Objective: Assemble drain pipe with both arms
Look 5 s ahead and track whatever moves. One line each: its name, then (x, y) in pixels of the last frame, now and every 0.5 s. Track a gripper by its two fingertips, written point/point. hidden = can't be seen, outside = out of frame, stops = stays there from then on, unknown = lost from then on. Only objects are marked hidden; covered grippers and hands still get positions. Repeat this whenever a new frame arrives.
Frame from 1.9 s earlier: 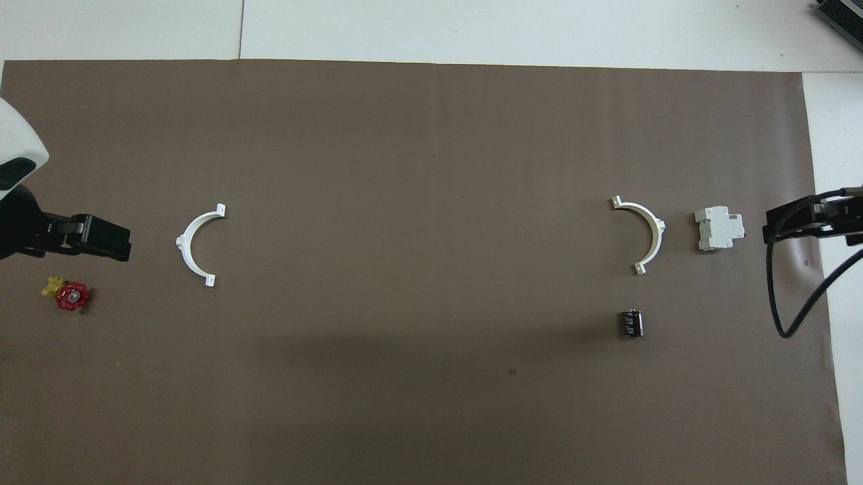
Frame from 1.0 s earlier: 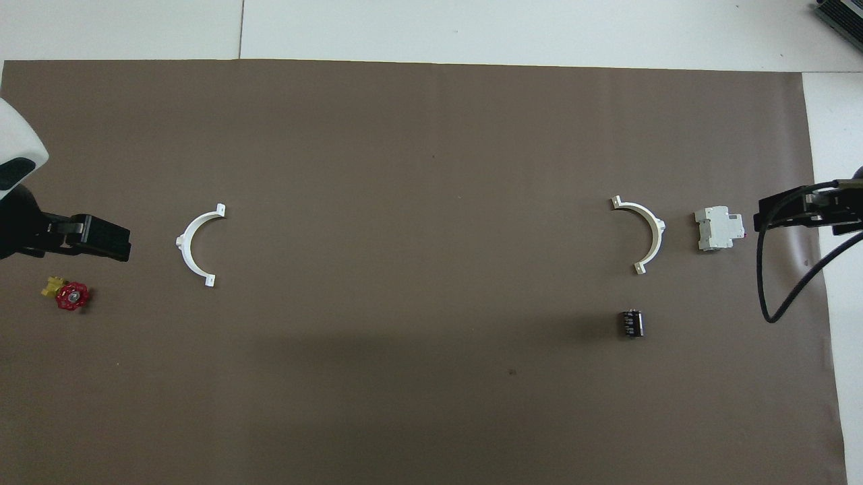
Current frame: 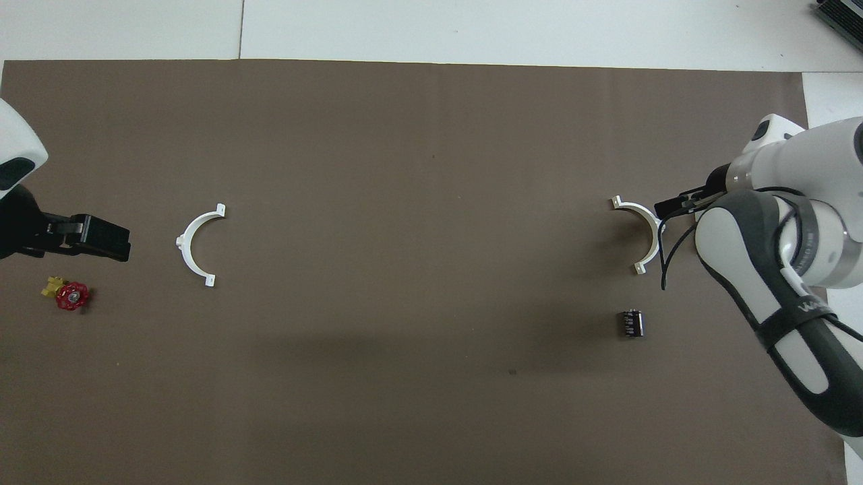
white half-ring pipe clamp: (641, 234) (641, 234) (641, 234) (630, 217) (557, 209) (473, 226) (438, 239) (432, 246) stops
robot's left gripper: (115, 249)/(35, 247) (115, 249)/(34, 247) (115, 250)/(34, 247) (115, 250)/(34, 247) (115, 250)/(34, 247) (115, 250)/(34, 247) (115, 250)/(34, 247) (115, 250)/(34, 247) (115, 254)/(34, 251) (131, 246)/(58, 246) (166, 243)/(108, 247)
robot's right gripper: (708, 191)/(661, 206) (682, 204)/(643, 224) (666, 213)/(640, 229) (657, 205)/(648, 208) (562, 204)/(552, 205) (476, 226)/(466, 227) (452, 236)/(442, 237) (451, 239)/(441, 240) (470, 228)/(426, 235) (574, 198)/(519, 195) (700, 215)/(640, 209)

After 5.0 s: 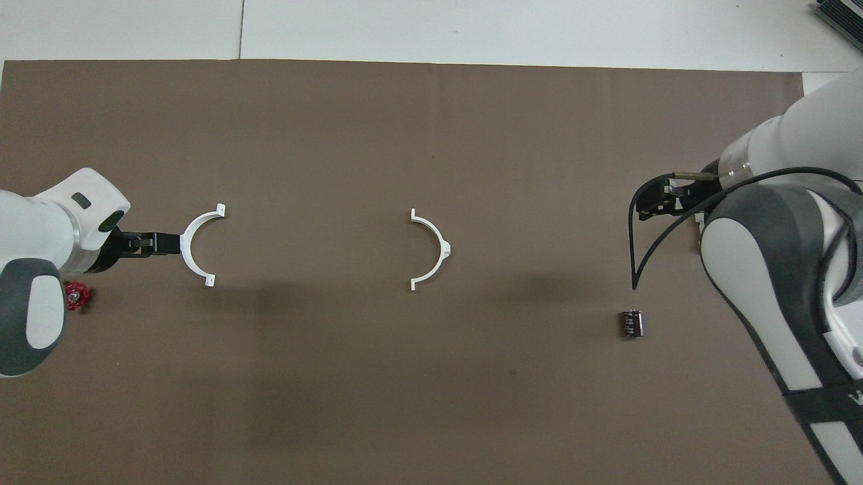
white half-ring pipe clamp: (200, 245) (200, 245) (200, 245) (201, 244) (209, 239) (256, 231) (360, 229) (375, 229) (390, 249) stops
robot's left gripper: (168, 244)/(110, 247) (187, 234)/(137, 246) (205, 238)/(159, 252) (201, 240)/(168, 250) (197, 235)/(188, 237) (291, 228)/(283, 232) (351, 236)/(343, 241) (366, 246)/(358, 250) (377, 260)/(369, 264) (379, 260)/(371, 264) (382, 254)/(374, 258)
robot's right gripper: (703, 217)/(644, 211) (773, 242)/(714, 239) (835, 240)/(773, 243) outside/(808, 243) outside/(806, 247) outside/(815, 245) outside/(811, 242) outside/(796, 232) (857, 232)/(781, 230) (856, 240)/(782, 237) (858, 250)/(783, 249)

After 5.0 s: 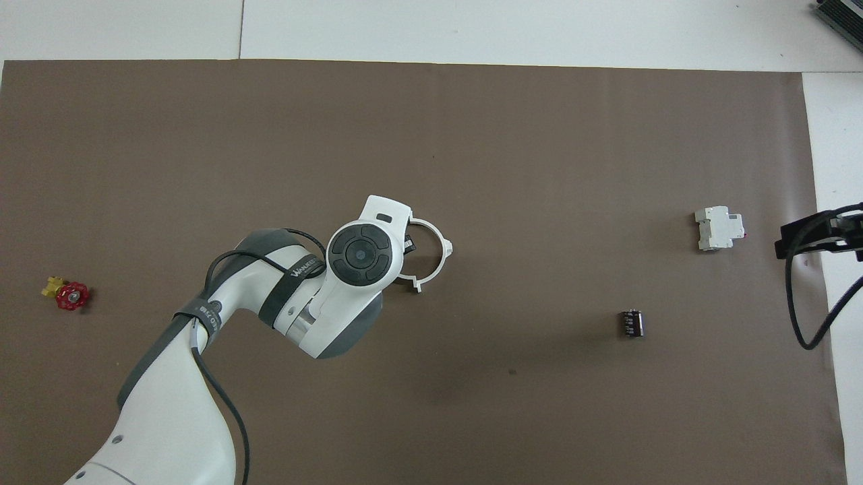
robot's left gripper: (382, 254)/(374, 258) (385, 258)/(377, 261) (387, 258)/(377, 262) (391, 252)/(348, 272) (256, 241)/(192, 253) (92, 258)/(18, 255) (92, 242)/(15, 236) (106, 234)/(36, 233) (110, 232)/(40, 231) (99, 255)/(22, 253) (51, 256)/outside
robot's right gripper: (858, 251)/(783, 249) (859, 250)/(784, 249) (858, 251)/(783, 249) (854, 250)/(780, 249) (854, 250)/(780, 249) (855, 250)/(780, 249) (846, 239)/(773, 238) (841, 232)/(769, 230) stops

